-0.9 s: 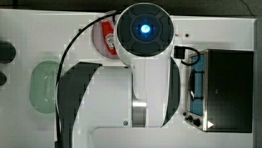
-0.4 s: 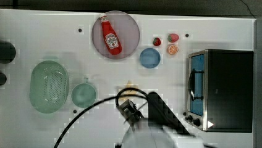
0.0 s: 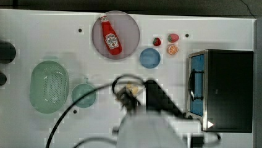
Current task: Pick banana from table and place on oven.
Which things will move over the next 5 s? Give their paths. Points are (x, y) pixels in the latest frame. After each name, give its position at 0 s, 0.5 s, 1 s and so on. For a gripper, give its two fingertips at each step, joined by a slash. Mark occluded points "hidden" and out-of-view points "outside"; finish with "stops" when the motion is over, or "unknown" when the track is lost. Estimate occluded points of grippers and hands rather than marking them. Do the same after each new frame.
yellow peeled toy banana: (129, 91) hidden hidden hidden hidden hidden hidden hidden (188, 72) (234, 85) hidden
gripper: (150, 123)/(129, 97) (144, 90)/(130, 73) (141, 93)/(129, 78) (134, 95)/(124, 82) (128, 101)/(121, 90) (127, 93)/(124, 88) (130, 88)/(126, 82) (144, 72)/(139, 64) (199, 80)/(195, 71) (246, 104)/(242, 96) (245, 105)/(234, 94)

